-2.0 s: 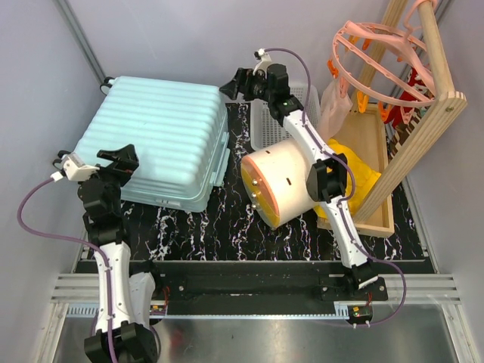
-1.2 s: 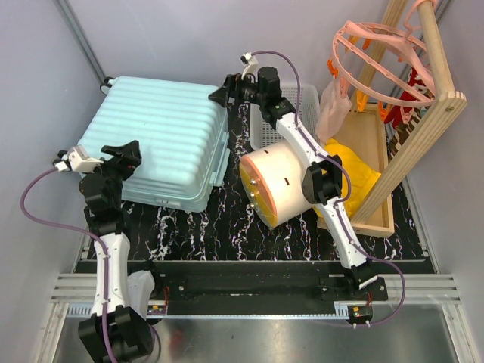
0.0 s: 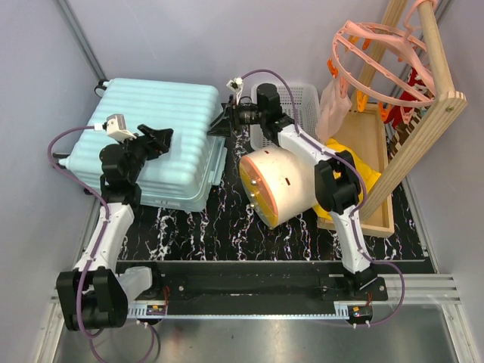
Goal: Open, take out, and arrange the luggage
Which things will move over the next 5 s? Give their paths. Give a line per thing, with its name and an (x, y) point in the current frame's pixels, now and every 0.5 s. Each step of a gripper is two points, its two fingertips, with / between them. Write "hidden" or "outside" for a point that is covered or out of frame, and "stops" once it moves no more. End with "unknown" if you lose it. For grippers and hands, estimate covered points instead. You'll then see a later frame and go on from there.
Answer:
mint green suitcase: (150, 143) (150, 143) (150, 143) (150, 143) (150, 143) (150, 143) (150, 143) (156, 140) (165, 141) (170, 148) (172, 153)
cream and orange round drawer box: (281, 185) (281, 185) (281, 185) (281, 185) (281, 185) (281, 185) (281, 185) (281, 185) (285, 189) (286, 195) (286, 195)
robot's left gripper: (156, 135)/(171, 129) (179, 147)/(200, 147) (220, 141)/(239, 146) (223, 142)/(238, 144) (219, 145)/(236, 149) (220, 149)/(224, 149) (225, 149)/(226, 149) (234, 150)/(234, 150) (241, 162)/(241, 162) (237, 183)/(237, 184) (223, 189)/(241, 200)
robot's right gripper: (206, 135)/(210, 127) (213, 134)/(224, 127) (249, 123)/(263, 117) (253, 133)/(265, 127) (250, 136)/(262, 130) (250, 136)/(261, 130) (250, 137)/(261, 132) (249, 138)/(261, 132) (245, 139)/(257, 135) (239, 137)/(251, 133) (241, 126)/(256, 122)

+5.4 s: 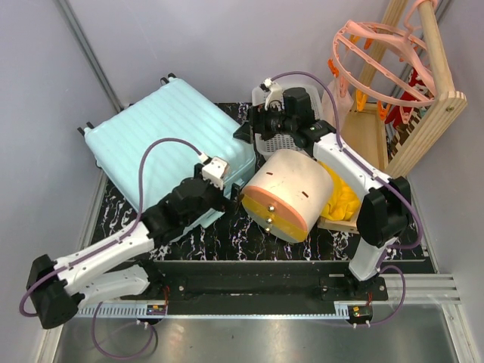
mint green suitcase: (173, 157) (173, 157) (173, 157) (164, 154) (158, 149) (152, 150) stops
robot's left gripper: (218, 180)/(242, 193) (111, 158)/(138, 142) (94, 187)/(110, 164) (97, 157)/(112, 138) (97, 127)/(116, 114) (108, 108)/(132, 98) (146, 112)/(174, 110) (148, 130)/(175, 127) stops
robot's right gripper: (235, 136)/(250, 130) (233, 136)/(246, 131) (234, 136)/(244, 132) (221, 147)/(230, 143) (208, 163)/(216, 159) (196, 199)/(206, 191) (219, 183)/(228, 175) (212, 185)/(219, 177) (209, 189)/(215, 181) (210, 186)/(210, 186) (207, 192)/(207, 192)

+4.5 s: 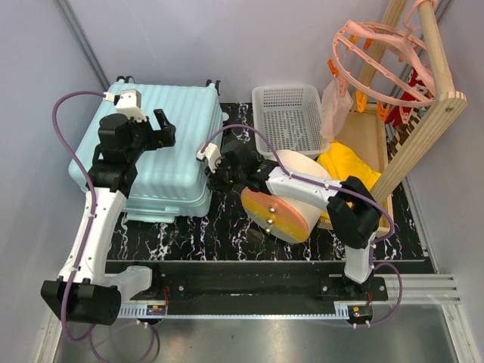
cream and orange round drawer box: (287, 196) (288, 198) (288, 198) (288, 198) (289, 199) (291, 202) (292, 203) (296, 206) stops
robot's right gripper: (210, 187)/(210, 185) (207, 192)/(207, 192) (209, 190)/(213, 183) (208, 192)/(215, 180) (210, 194)/(217, 182) (209, 194)/(216, 183) (209, 187)/(212, 182) (210, 187)/(210, 187) (208, 193)/(208, 193) (204, 203)/(204, 203) (196, 209)/(196, 209)

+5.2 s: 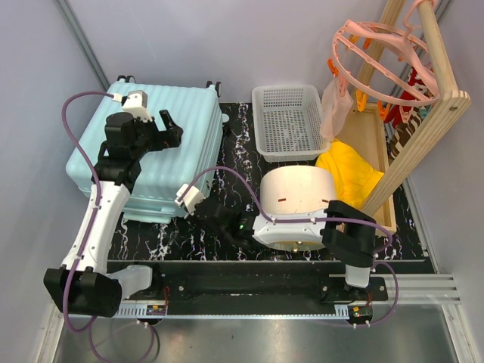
robot's left gripper: (155, 132)/(181, 129) (156, 132)/(182, 129) (155, 133)/(182, 132) (152, 155)/(179, 157) (164, 211)/(186, 207) (173, 214)/(188, 211) (178, 210)/(187, 208) (179, 210)/(181, 209) (176, 209)/(176, 209) (165, 210)/(165, 210) (179, 199)/(179, 199)
robot's right gripper: (193, 210)/(193, 210) (180, 212)/(180, 212) (174, 238)/(184, 215) (212, 167)/(230, 154) (210, 159)/(227, 152) (209, 166)/(225, 159) (206, 166)/(221, 160) (205, 167)/(220, 160) (207, 169)/(221, 163) (208, 171)/(222, 166) (210, 169)/(226, 164)

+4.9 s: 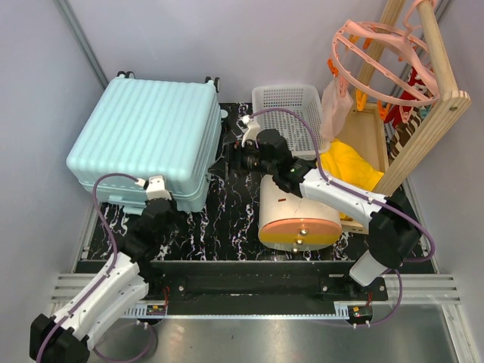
mint green suitcase: (148, 144) (154, 139) (152, 140) (150, 141) (149, 141) (149, 141) (150, 140) (156, 136) (159, 133) stops
robot's left gripper: (175, 202)/(175, 202) (191, 192)/(191, 192) (180, 195)/(180, 195) (168, 196)/(168, 196) (161, 196)/(161, 196) (146, 195)/(146, 195) (153, 193)/(153, 193) (170, 190)/(170, 190) (150, 190)/(150, 190) stops
robot's right gripper: (210, 170)/(225, 165) (215, 164)/(232, 159) (213, 164)/(230, 159) (202, 179)/(219, 171) (191, 193)/(211, 182) (181, 184)/(204, 172) (188, 176)/(207, 167) (211, 167)/(231, 157) (168, 212)/(175, 191) (177, 219)/(179, 202) (171, 207)/(173, 190)

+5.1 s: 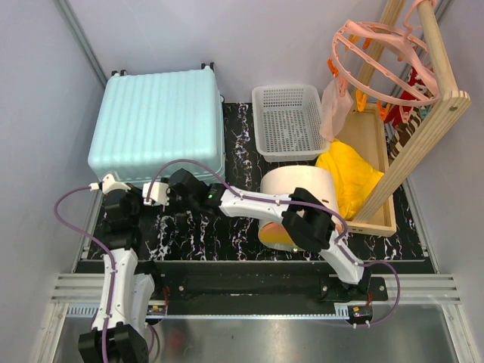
mint green suitcase: (159, 132) (159, 132) (165, 134) (172, 137) (181, 138) (184, 138) (187, 138) (192, 139) stops
robot's left gripper: (151, 191)/(151, 191) (151, 191)/(151, 191) (151, 191)/(151, 191) (155, 193)/(155, 193) (155, 197)/(155, 197) (146, 202)/(146, 202) (145, 200)/(145, 200) (114, 216)/(114, 216) (135, 207)/(146, 196) (152, 212)/(166, 202) (153, 212)/(165, 204)
robot's right gripper: (171, 207)/(173, 190) (173, 198)/(174, 190) (178, 191)/(178, 191) (195, 192)/(195, 192) (208, 192)/(208, 192) (212, 192)/(212, 192) (214, 191)/(214, 191) (224, 190)/(224, 190) stops

